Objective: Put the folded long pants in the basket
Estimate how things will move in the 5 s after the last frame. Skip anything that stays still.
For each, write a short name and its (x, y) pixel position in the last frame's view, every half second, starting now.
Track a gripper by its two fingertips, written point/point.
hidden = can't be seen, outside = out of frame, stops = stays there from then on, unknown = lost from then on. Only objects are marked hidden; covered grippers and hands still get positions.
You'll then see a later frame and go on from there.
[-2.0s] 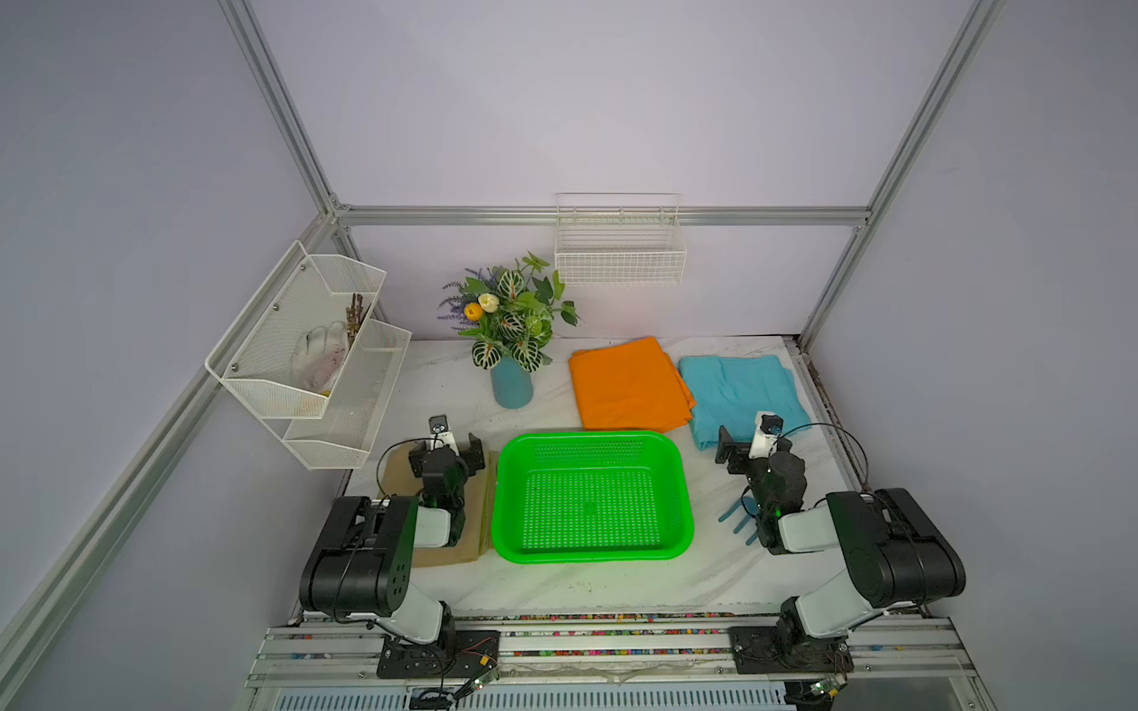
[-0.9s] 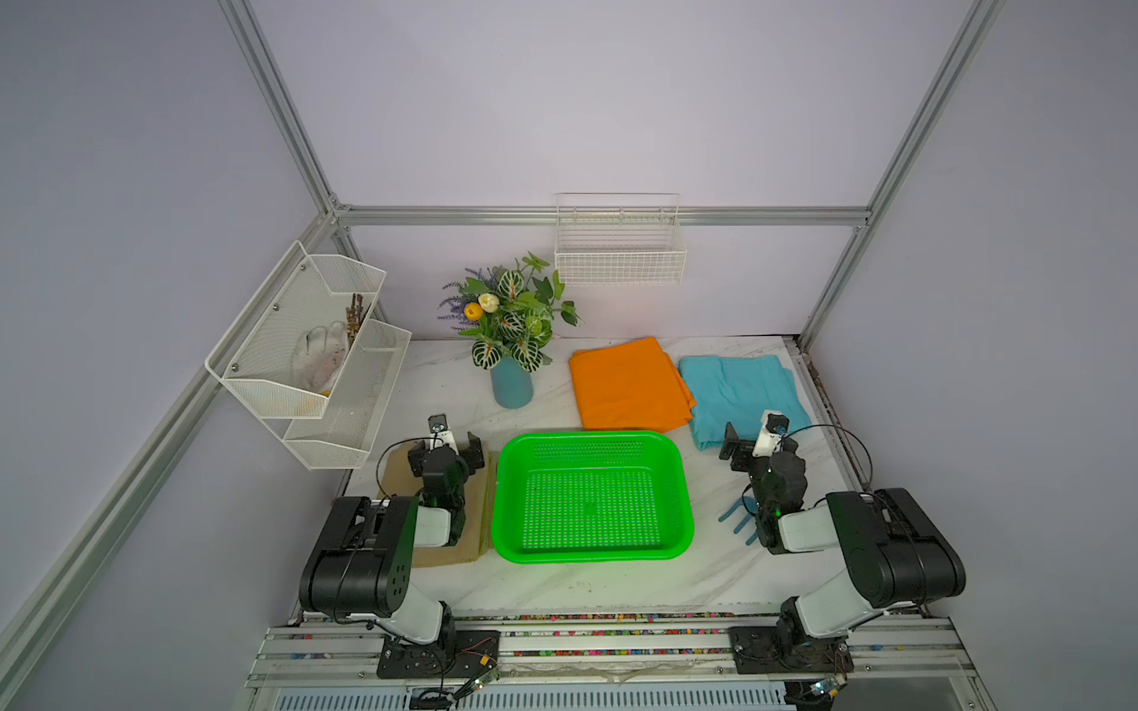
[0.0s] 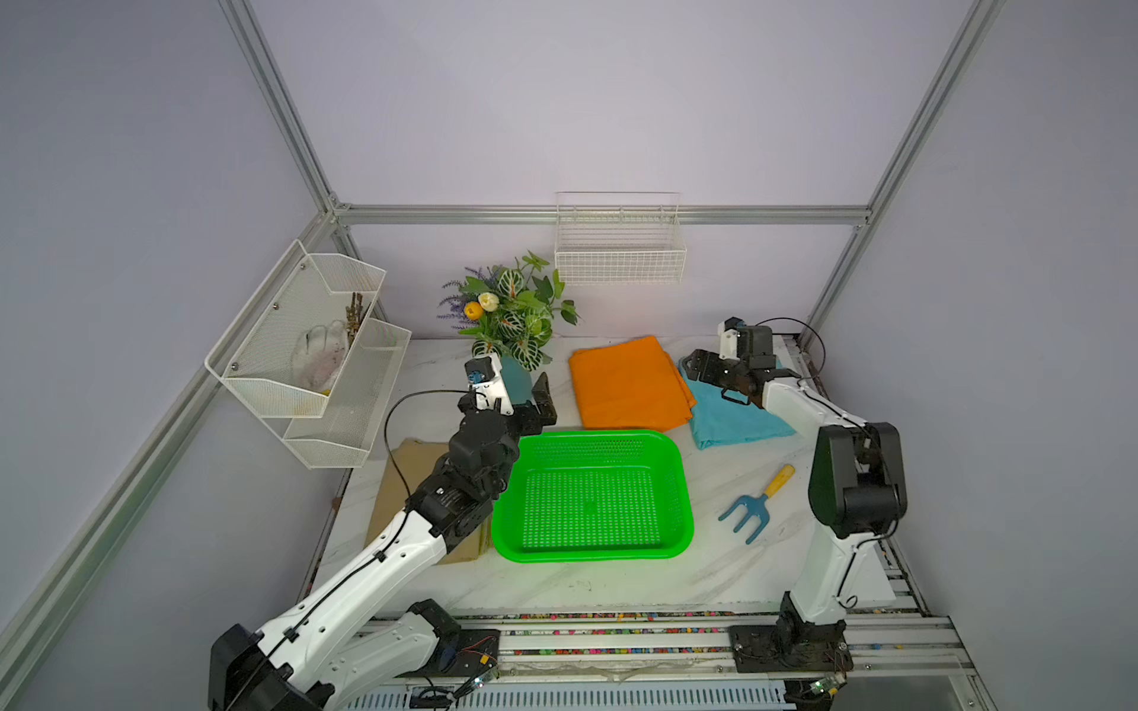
robot's left gripper: (493, 382)/(544, 376) (580, 363)/(625, 368) (593, 380)/(636, 385) (597, 387)/(639, 392) (596, 396)/(637, 402) (589, 406)/(630, 413) (612, 390)/(649, 397) (582, 410)/(617, 414) (580, 407)/(612, 409) (604, 408)/(606, 408) (622, 387)/(624, 386)
robot's right gripper: (683, 363)/(710, 371) (662, 377)/(684, 386) (656, 392)/(675, 400) (648, 398)/(670, 408) (643, 388)/(667, 399) (644, 393)/(646, 394) (664, 387)/(668, 388) (676, 399)/(680, 401) (678, 401)/(683, 402) (678, 400)/(682, 402) (678, 375)/(682, 377)

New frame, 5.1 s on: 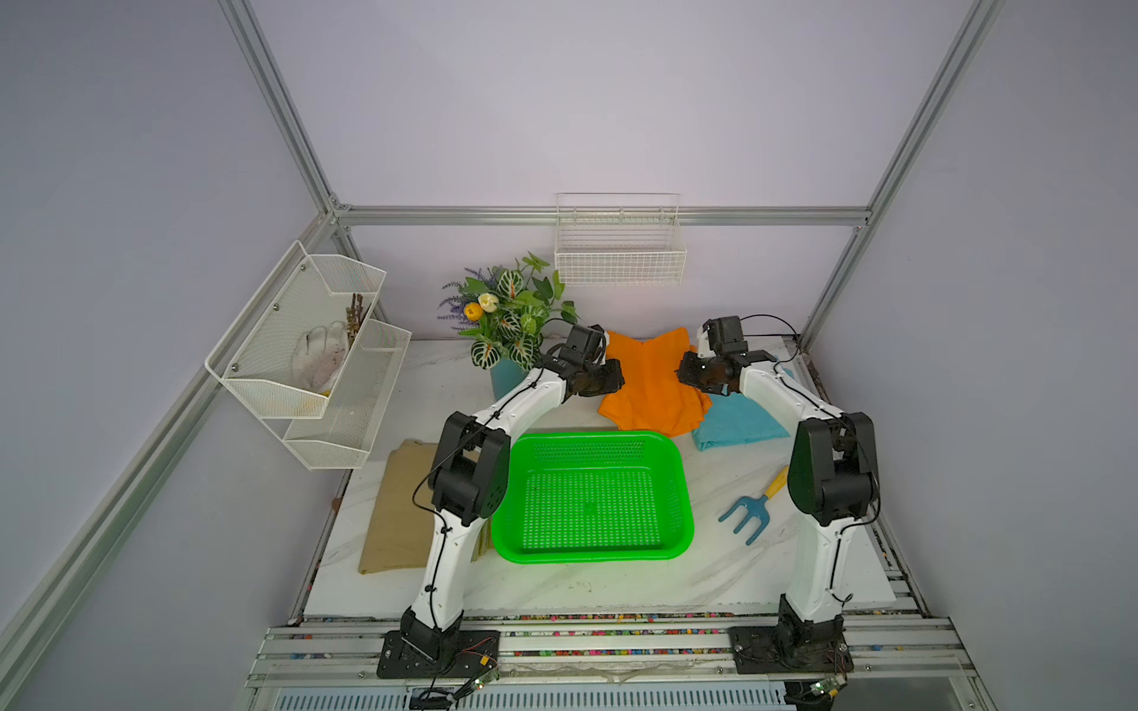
orange folded pants: (653, 382) (663, 359) (658, 402) (599, 467) (587, 491) (587, 496) (585, 494) (587, 490) (595, 469) (602, 446) (603, 412)
green plastic basket: (592, 496) (592, 496) (592, 496) (592, 496) (592, 496) (592, 496) (590, 494) (592, 490) (601, 470) (607, 448) (606, 414)
robot's left gripper: (622, 381)/(624, 381) (626, 360)/(629, 359) (610, 405)/(613, 404) (550, 466)/(553, 466) (535, 496)/(539, 496) (536, 512)/(540, 512) (523, 470)/(563, 470) (525, 442)/(566, 441) (522, 445)/(563, 443) (525, 447)/(566, 446) (530, 451)/(570, 450)
robot's right gripper: (680, 372)/(685, 374) (698, 345)/(703, 346) (694, 386)/(700, 387) (631, 458)/(637, 458) (630, 484)/(635, 484) (632, 502)/(637, 502) (624, 465)/(647, 465) (671, 475)/(693, 475) (669, 480)/(676, 480) (680, 442)/(687, 442) (678, 405)/(684, 405)

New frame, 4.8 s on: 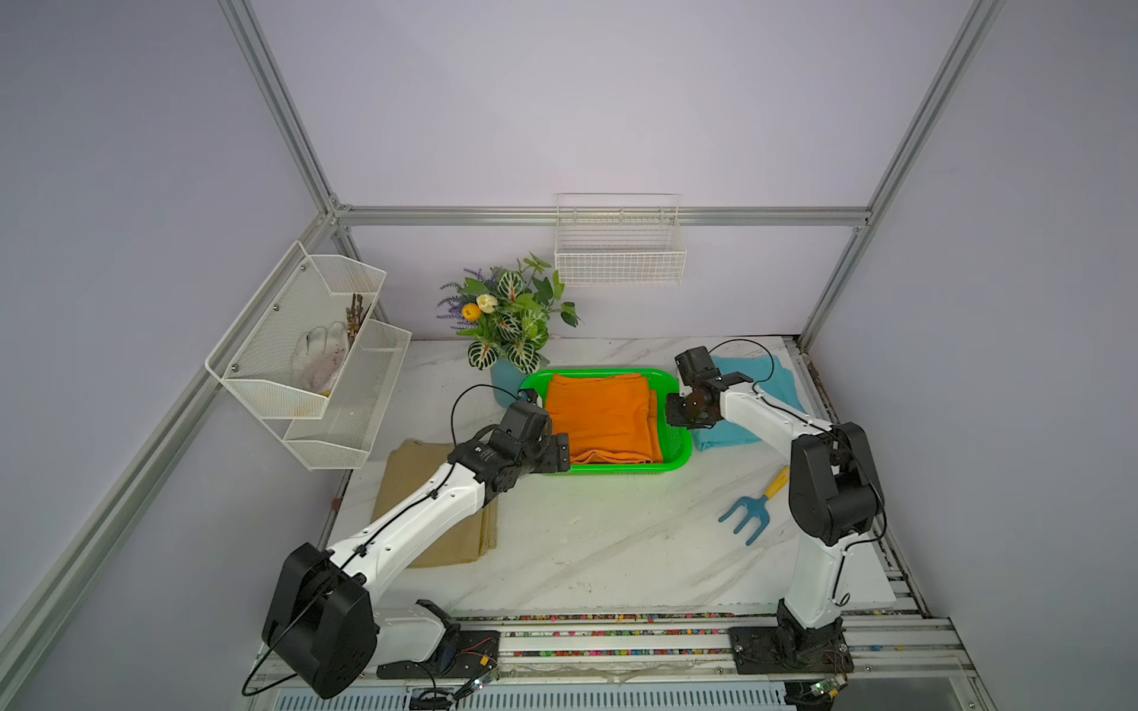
orange folded pants: (601, 419) (605, 400) (606, 393) stops
turquoise folded pants: (742, 398) (742, 398) (742, 398) (742, 398) (741, 428) (738, 458) (736, 466) stops
green plastic basket: (605, 421) (607, 403) (608, 396) stops
blue garden fork with yellow handle: (757, 505) (757, 505) (757, 505) (757, 505) (752, 517) (739, 535) (727, 549) stops
robot's left gripper: (526, 449)/(567, 448) (536, 454)/(576, 453) (563, 453)/(602, 455) (591, 458)/(630, 469) (595, 479)/(631, 493) (610, 467)/(647, 473) (642, 473)/(678, 474) (663, 462)/(698, 462) (677, 462)/(705, 462) (686, 460)/(709, 461) (699, 460)/(700, 460)
robot's right gripper: (675, 416)/(682, 417) (673, 389)/(686, 390) (711, 362)/(733, 366) (714, 400)/(735, 406) (723, 439)/(745, 448) (708, 475)/(730, 485) (732, 441)/(756, 452) (787, 446)/(814, 466) (790, 451)/(808, 475) (778, 450)/(797, 473) (782, 465)/(784, 467)

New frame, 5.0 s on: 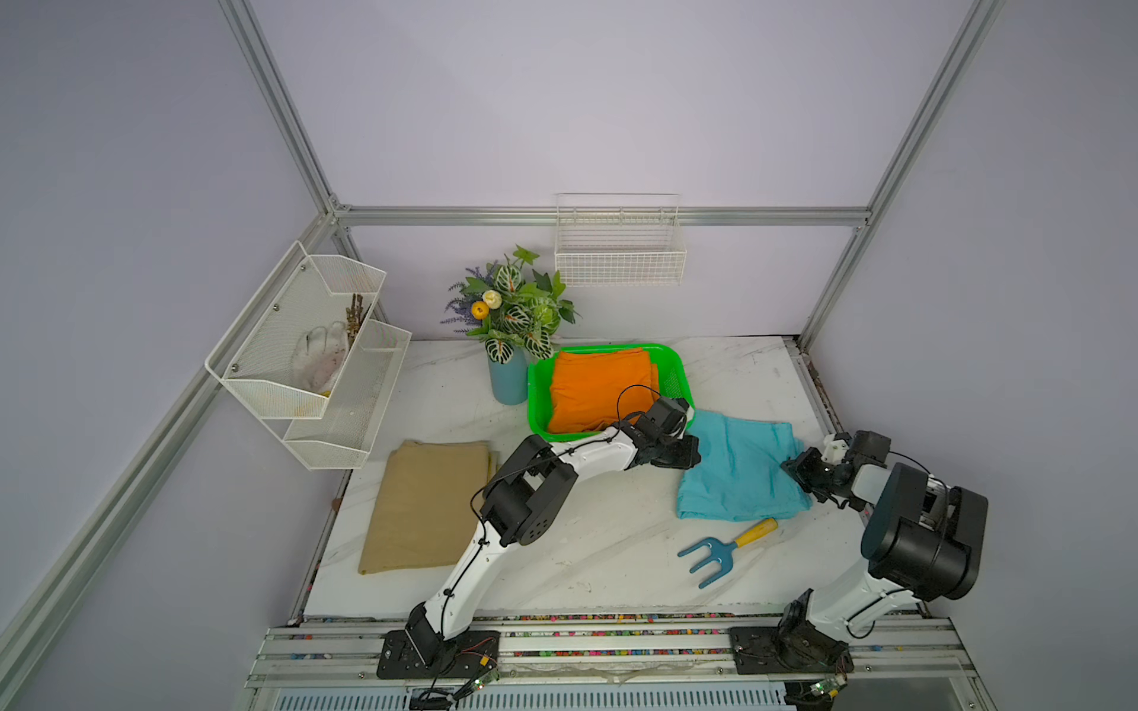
turquoise folded pants: (740, 467) (748, 465) (752, 457) (754, 441) (758, 416) (738, 382) (660, 378) (622, 389) (615, 398) stops
robot's left gripper: (699, 460)/(700, 460) (701, 464)/(702, 464) (705, 467)/(706, 466) (707, 459)/(709, 459) (717, 427)/(719, 427) (713, 366)/(715, 366) (615, 367)/(617, 367) (571, 370)/(572, 369) (562, 398)/(566, 397) (544, 393)/(576, 383) (544, 413)/(576, 400)
robot's right gripper: (782, 465)/(784, 467) (787, 444)/(789, 447) (792, 424)/(794, 426) (779, 403)/(782, 406) (779, 377)/(782, 379) (784, 354)/(788, 356) (695, 353)/(697, 355) (660, 366)/(662, 368) (648, 383)/(660, 392) (658, 362)/(678, 371) (626, 419)/(644, 422)

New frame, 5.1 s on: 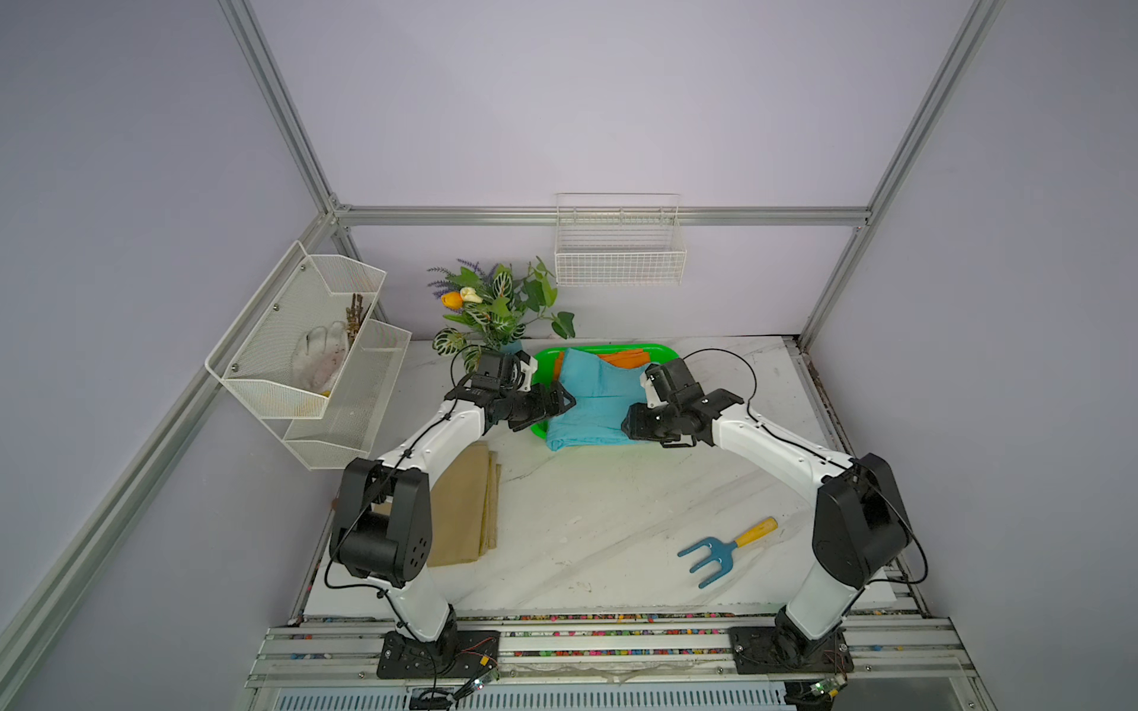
khaki folded pants: (430, 505) (430, 505) (430, 505) (430, 505) (430, 505) (430, 505) (484, 510) (541, 505) (555, 505) (559, 500) (572, 464)
robot's left gripper: (543, 415)/(575, 401) (541, 398)/(573, 385) (503, 423)/(534, 403) (451, 453)/(482, 425) (429, 458)/(459, 428) (427, 456)/(458, 426) (441, 461)/(469, 432) (481, 483)/(510, 458) (502, 496)/(527, 479) (523, 490)/(525, 488) (559, 438)/(561, 438)
robot's right gripper: (623, 427)/(641, 429) (615, 411)/(631, 412) (613, 406)/(635, 406) (514, 450)/(547, 444) (473, 488)/(506, 487) (473, 494)/(479, 494) (523, 492)/(528, 492) (584, 492)/(590, 491) (595, 491)/(601, 490) (592, 495)/(598, 494) (593, 459)/(599, 458)

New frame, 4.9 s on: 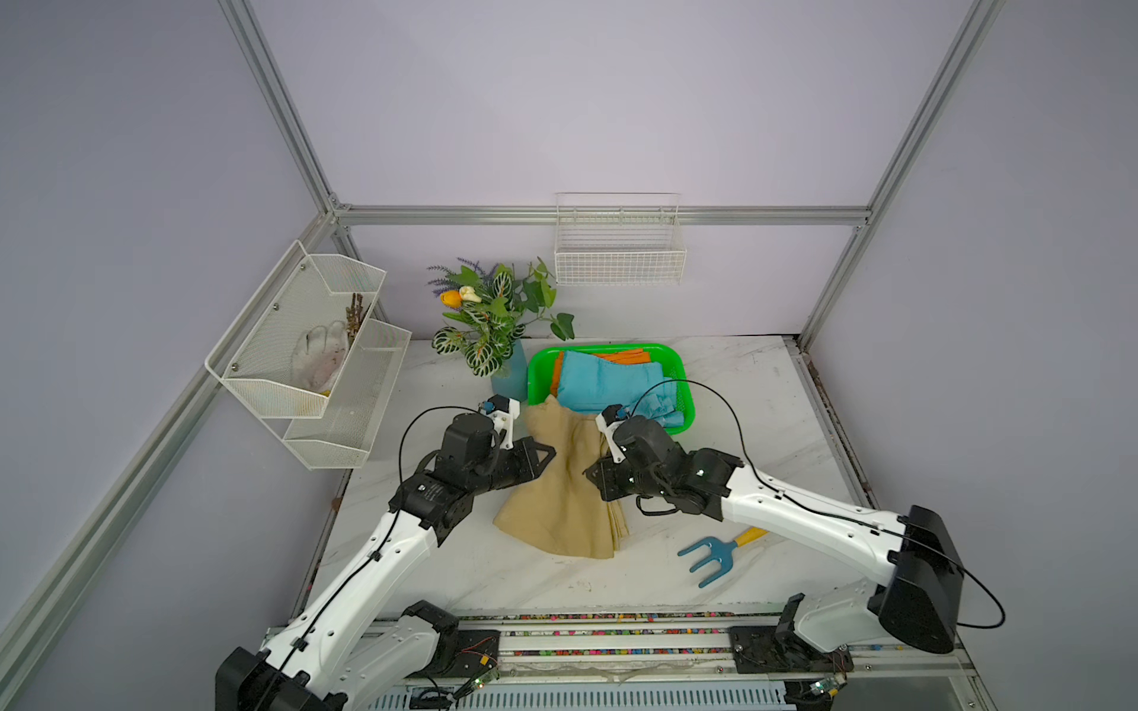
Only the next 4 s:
khaki folded pants: (564, 482) (605, 395) (613, 384) stops
robot's left gripper: (551, 453)/(553, 452) (590, 376)/(593, 375) (579, 360)/(582, 358) (578, 375)/(581, 374) (556, 387)/(590, 379) (531, 379)/(571, 382) (455, 441)/(499, 444) (439, 446)/(480, 445) (440, 437)/(482, 437)
robot's right gripper: (588, 475)/(594, 473) (629, 387)/(635, 386) (652, 364)/(658, 365) (649, 382)/(655, 383) (645, 377)/(666, 381) (710, 344)/(746, 351) (724, 434)/(759, 438) (725, 440)/(768, 444) (723, 424)/(766, 427)

